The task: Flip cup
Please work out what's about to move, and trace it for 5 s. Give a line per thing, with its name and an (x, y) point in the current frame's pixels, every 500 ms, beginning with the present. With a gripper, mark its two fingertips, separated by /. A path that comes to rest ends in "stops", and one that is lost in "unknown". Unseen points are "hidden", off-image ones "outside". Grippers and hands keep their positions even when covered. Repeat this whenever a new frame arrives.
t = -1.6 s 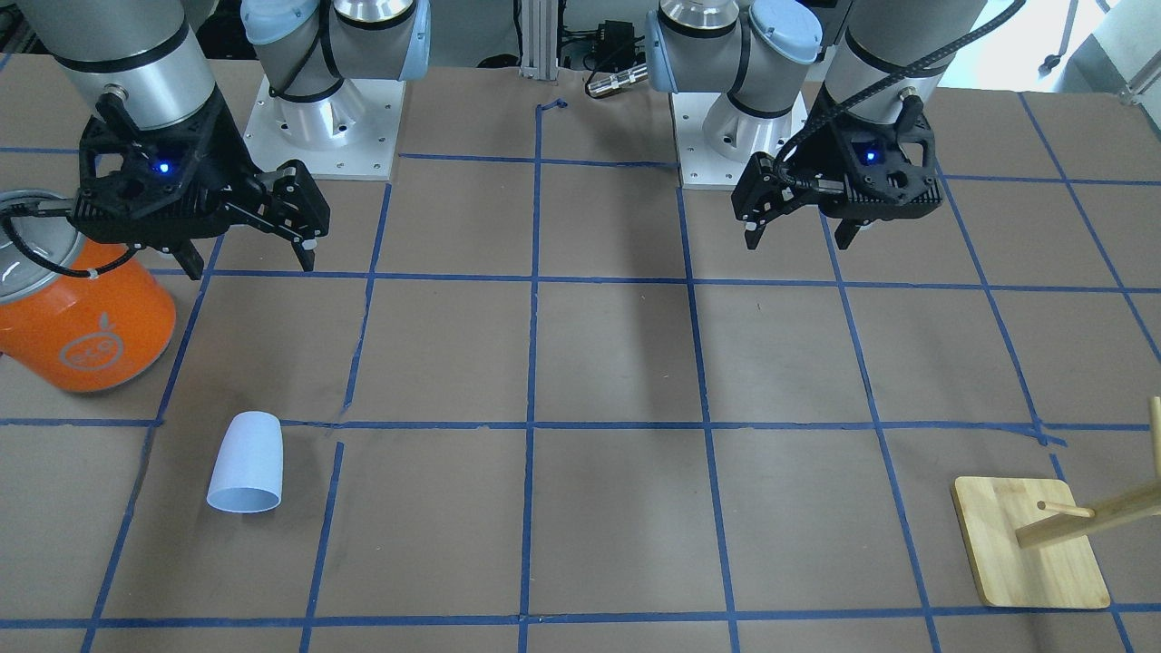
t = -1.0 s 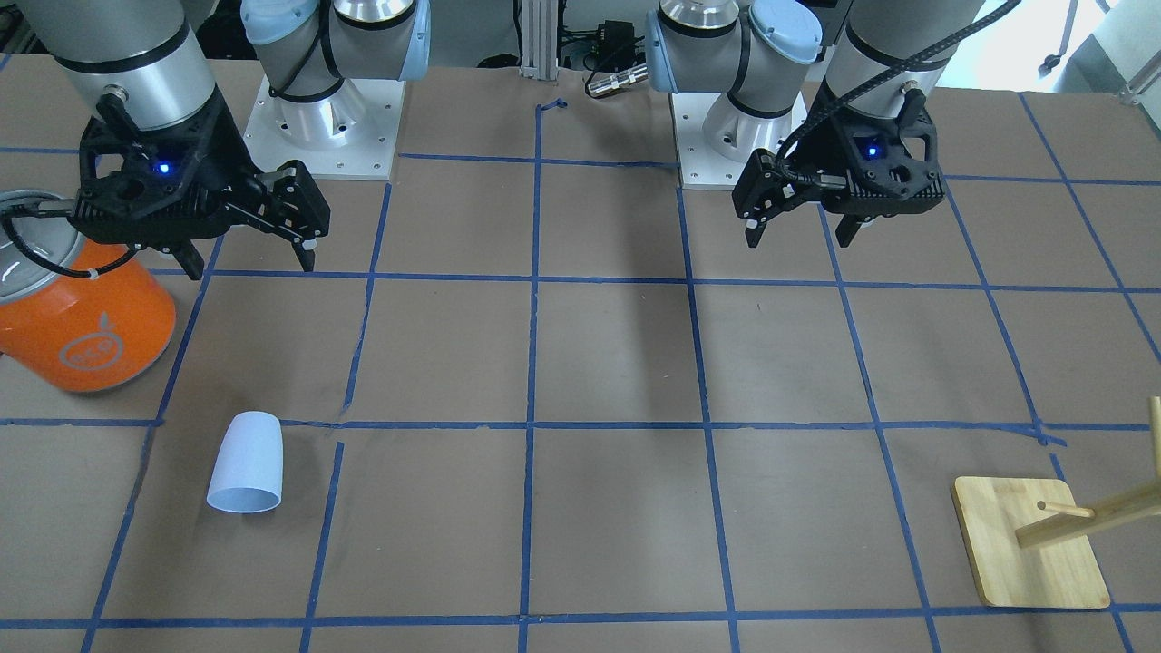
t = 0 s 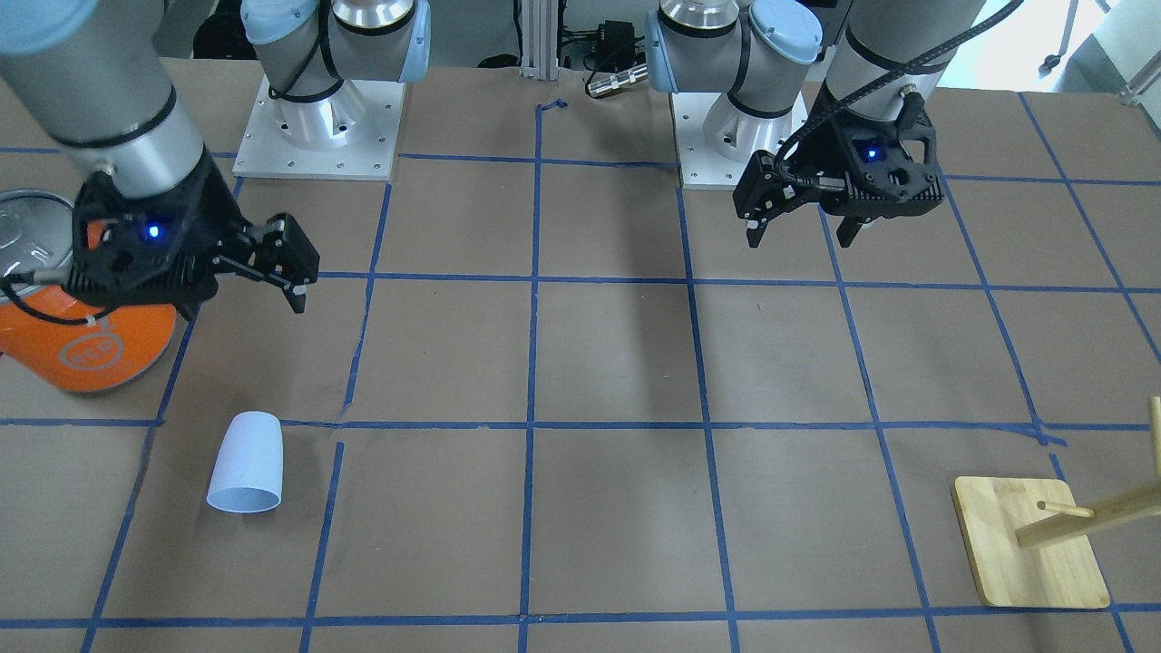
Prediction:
light blue cup: (247, 463) (247, 463) (247, 463) (247, 463) (249, 463) (251, 464) (252, 465) (298, 458) (408, 440) (497, 432) (556, 437)
robot's left gripper: (836, 243)/(754, 244) (840, 243)/(757, 244) (839, 243)/(757, 245) (840, 243)/(757, 245) (840, 243)/(758, 245) (842, 242)/(759, 244) (842, 241)/(760, 243) (843, 241)/(760, 244) (861, 242)/(778, 247) (930, 245)/(847, 254) (937, 245)/(854, 253)
robot's right gripper: (295, 313)/(198, 318) (256, 449)/(168, 449) (268, 475)/(188, 474) (275, 483)/(198, 482) (287, 480)/(212, 481) (288, 487)/(218, 488) (275, 490)/(236, 491) (285, 486)/(258, 490) (431, 448)/(409, 461) (533, 437)/(523, 457) (589, 429)/(589, 449)

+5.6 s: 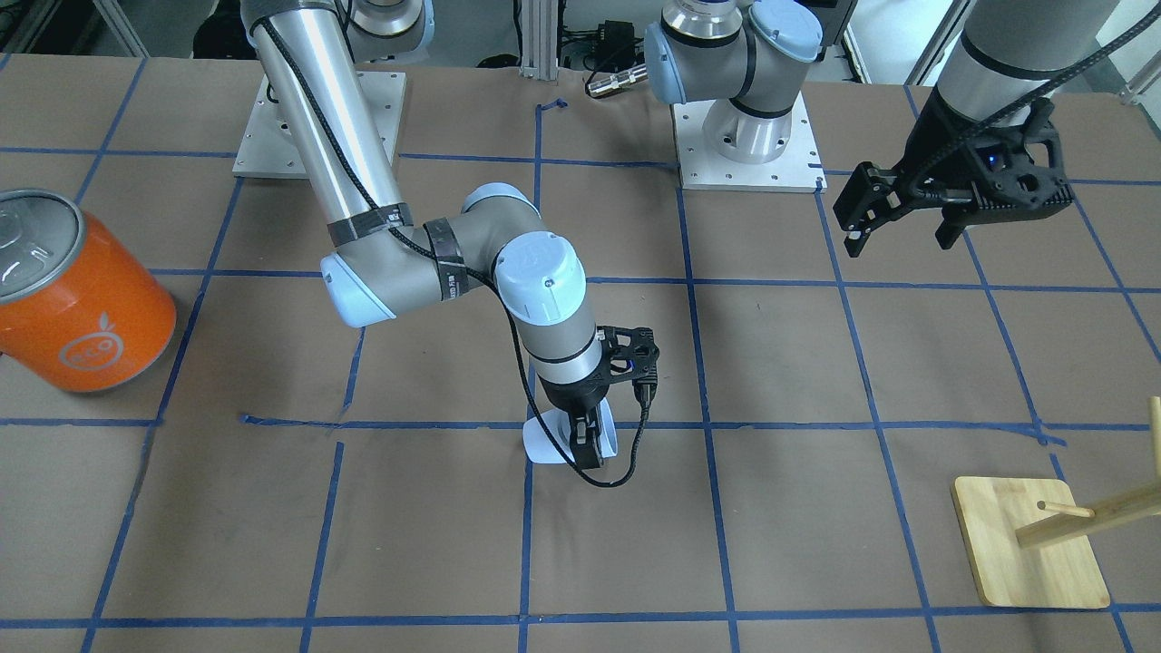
robot's left gripper: (936, 246)/(853, 254) (945, 254)/(862, 265) (946, 250)/(863, 261) (945, 255)/(862, 265) (901, 297)/(822, 297) (767, 354)/(702, 340) (684, 391)/(628, 373) (649, 413)/(597, 397) (628, 434)/(577, 418) (603, 437)/(571, 427) (598, 446)/(586, 444)
robot's right gripper: (596, 421)/(596, 449) (589, 411)/(590, 457) (582, 403)/(579, 463) (539, 362)/(510, 425) (430, 323)/(363, 375) (336, 284)/(245, 306) (306, 288)/(211, 291) (297, 288)/(204, 280) (293, 277)/(199, 267) (304, 252)/(210, 246) (305, 250)/(210, 245)

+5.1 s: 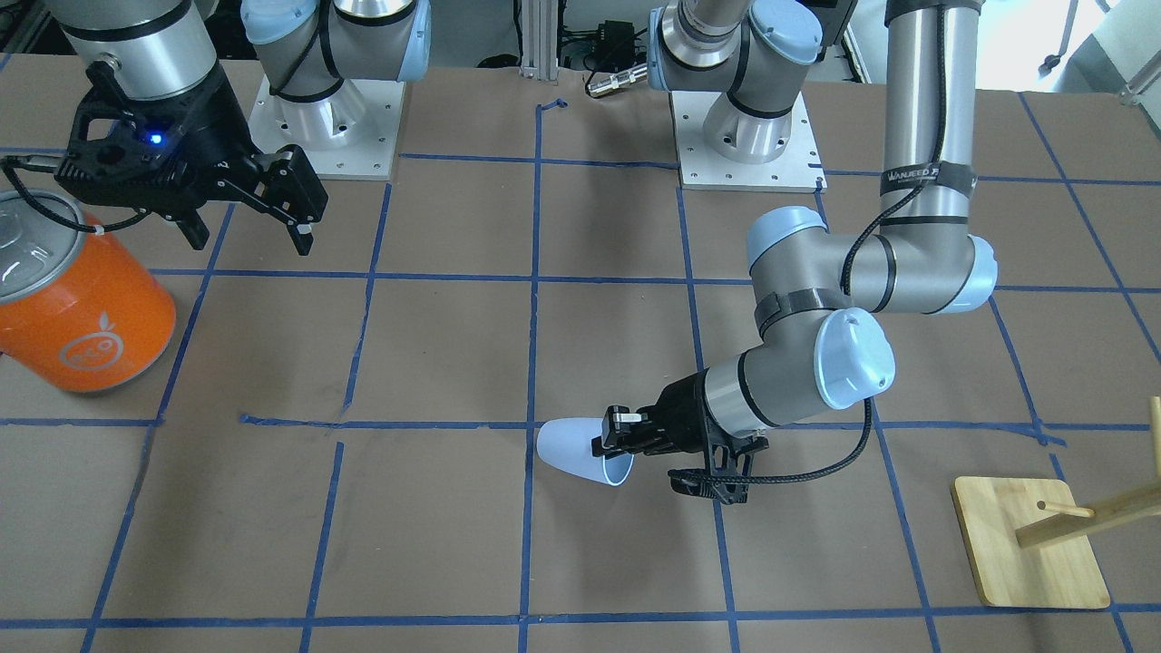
light blue cup: (586, 450) (599, 455) (612, 459) (626, 464) (628, 466) (631, 467) (633, 468) (658, 473) (685, 478) (725, 496) (781, 528)
robot's left gripper: (603, 453)/(594, 451) (653, 489)/(652, 489) (674, 501)/(640, 499) (684, 506)/(621, 478) (658, 486)/(603, 456) (639, 472)/(606, 454) (631, 465)/(613, 459) (633, 466)/(623, 465) (639, 466)/(634, 466) (710, 508)/(704, 508) (812, 552)/(806, 551)

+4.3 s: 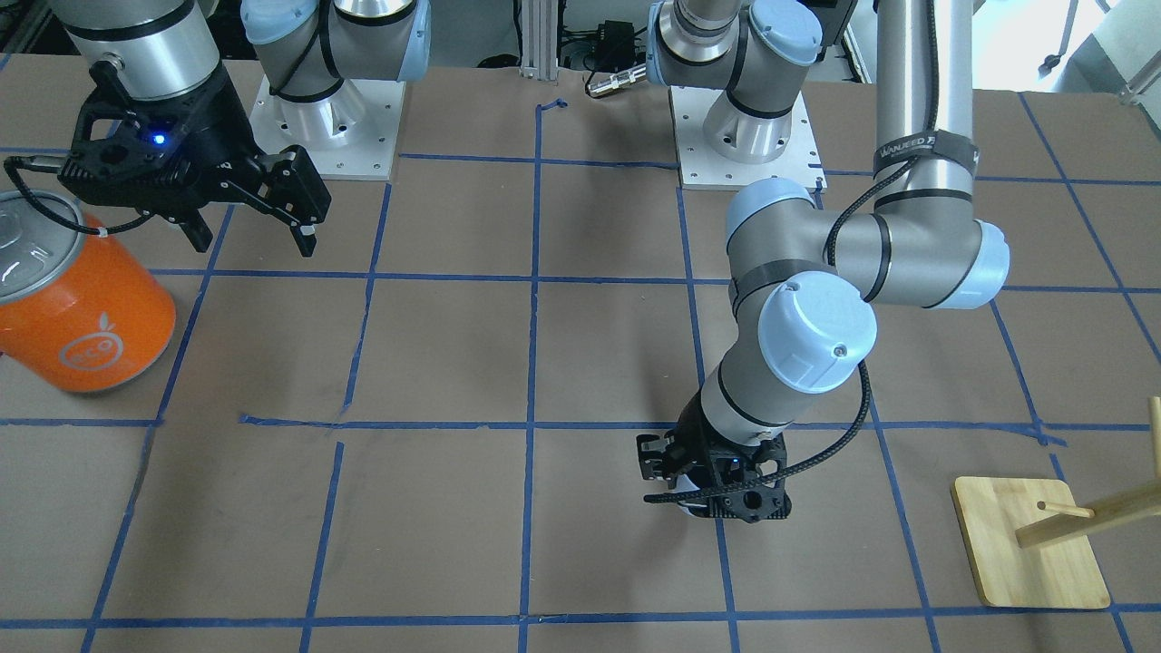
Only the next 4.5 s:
light blue cup: (698, 481) (754, 512) (809, 544) (836, 552) (833, 541) (829, 531) stops
robot's left gripper: (668, 481)/(663, 481) (770, 536)/(763, 536) (813, 557)/(807, 556) (804, 554)/(798, 554) (797, 534)/(792, 533) (816, 518)/(781, 517) (866, 444)/(791, 449) (911, 300)/(826, 309) (861, 266)/(774, 269) (824, 251)/(735, 249)

